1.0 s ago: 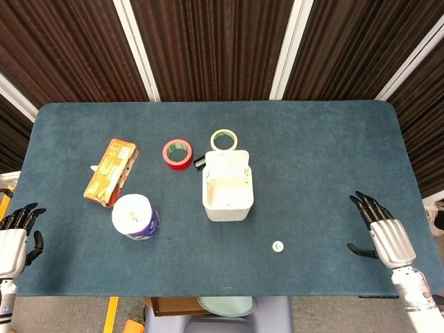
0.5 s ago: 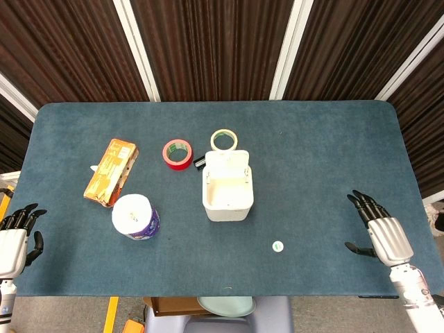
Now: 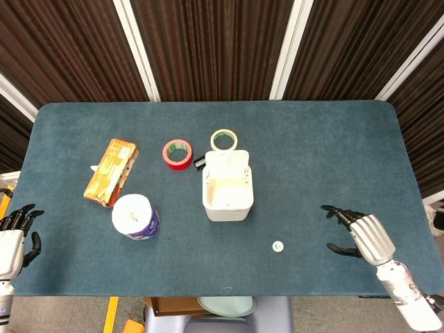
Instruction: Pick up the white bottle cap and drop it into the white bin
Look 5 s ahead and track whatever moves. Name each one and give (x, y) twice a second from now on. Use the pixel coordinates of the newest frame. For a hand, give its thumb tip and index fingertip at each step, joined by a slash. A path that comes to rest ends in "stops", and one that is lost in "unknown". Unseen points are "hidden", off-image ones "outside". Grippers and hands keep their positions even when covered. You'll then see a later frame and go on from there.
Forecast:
white bottle cap: (277, 246) (277, 246) (277, 246) (277, 246) (278, 247) (281, 246) (281, 231) (275, 199) (237, 182) (234, 193) hidden
left robot hand: (34, 232)/(44, 212) (25, 232)/(34, 210) (24, 232)/(33, 211) (24, 232)/(33, 211) (24, 232)/(34, 212) (25, 232)/(35, 212) (27, 232)/(37, 212) (30, 232)/(40, 212) (31, 233)/(40, 213) (31, 233)/(41, 213) (34, 233)/(44, 214)
right robot hand: (327, 245)/(321, 207) (302, 250)/(290, 225) (288, 254)/(277, 235) (283, 253)/(274, 237) (283, 254)/(274, 240) (284, 253)/(277, 240) (284, 238)/(279, 224) (277, 207)/(274, 191) (238, 189)/(234, 174) (238, 190)/(228, 165) (271, 199)/(263, 165)

